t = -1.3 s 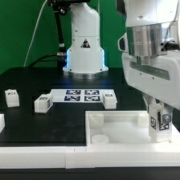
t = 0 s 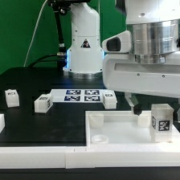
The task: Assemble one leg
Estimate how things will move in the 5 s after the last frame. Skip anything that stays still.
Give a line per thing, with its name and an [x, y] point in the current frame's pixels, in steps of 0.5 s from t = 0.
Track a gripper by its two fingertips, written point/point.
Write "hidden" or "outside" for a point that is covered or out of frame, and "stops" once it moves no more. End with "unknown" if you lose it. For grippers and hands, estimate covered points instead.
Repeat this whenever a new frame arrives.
gripper: [140, 116]/[175, 120] [141, 119]/[178, 118] [145, 120]/[174, 117] [152, 119]/[168, 118] [154, 117]/[170, 120] [158, 116]/[168, 121] [159, 115]/[167, 122] [151, 113]/outside [145, 117]/outside [143, 119]/[178, 118] [153, 118]/[170, 118]

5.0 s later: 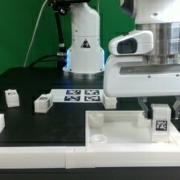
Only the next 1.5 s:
white table leg with tags: [161, 123] [153, 123] [142, 122] [146, 121]
white square tabletop: [125, 133] [121, 129] [115, 128] [116, 128]
gripper: [153, 118]/[170, 118] [147, 117]/[164, 119] [133, 114]/[147, 119] [126, 112]/[155, 122]

